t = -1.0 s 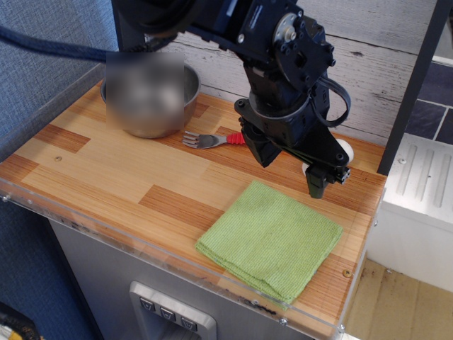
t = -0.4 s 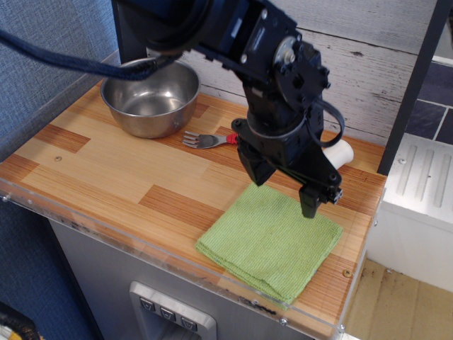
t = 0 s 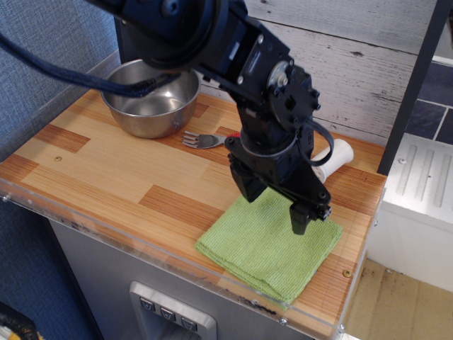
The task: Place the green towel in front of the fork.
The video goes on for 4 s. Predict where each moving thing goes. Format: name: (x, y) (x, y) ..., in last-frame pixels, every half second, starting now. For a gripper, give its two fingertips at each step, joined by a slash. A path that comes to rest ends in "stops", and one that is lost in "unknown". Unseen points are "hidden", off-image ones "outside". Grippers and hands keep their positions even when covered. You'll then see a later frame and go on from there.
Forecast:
green towel: (270, 240) (271, 237) (273, 233) (253, 220) (219, 205) (178, 186) (162, 181) stops
black robot gripper: (250, 201)/(299, 234) (242, 219)/(289, 253) (238, 233)/(282, 266) (217, 222)/(261, 251) (185, 209)/(226, 234) (143, 190)/(184, 210) (120, 176)/(162, 194) (123, 155)/(169, 173) (120, 123)/(171, 143)

